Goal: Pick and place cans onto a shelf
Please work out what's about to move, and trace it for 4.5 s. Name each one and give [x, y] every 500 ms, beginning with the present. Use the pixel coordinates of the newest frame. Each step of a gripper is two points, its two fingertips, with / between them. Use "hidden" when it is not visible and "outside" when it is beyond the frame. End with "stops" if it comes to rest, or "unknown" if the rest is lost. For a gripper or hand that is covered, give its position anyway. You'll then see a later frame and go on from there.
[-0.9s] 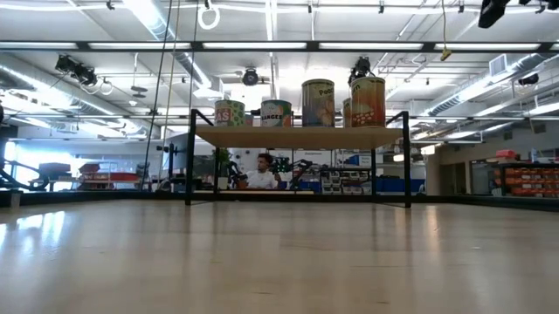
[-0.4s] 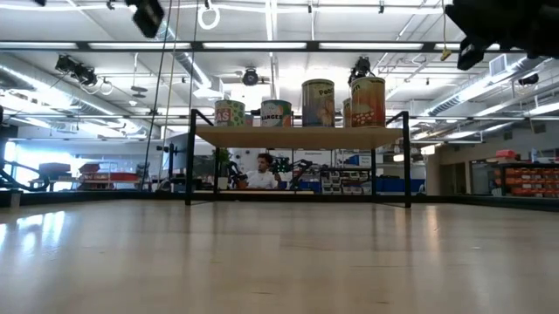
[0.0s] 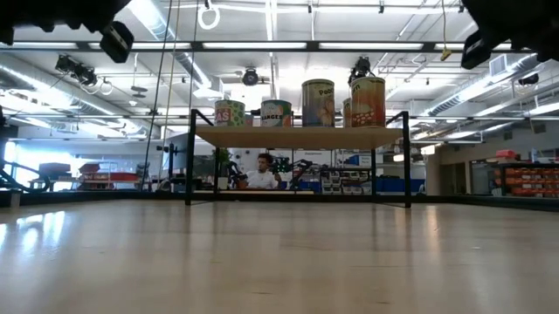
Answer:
robot's left gripper: outside [133, 17]/[131, 15] [110, 0]/outside [116, 14]/[114, 11] [133, 64]/[131, 62] stops
robot's right gripper: outside/[456, 3] outside [475, 10]/[466, 19] [453, 35]/[446, 42] [438, 75]/[434, 80] stops

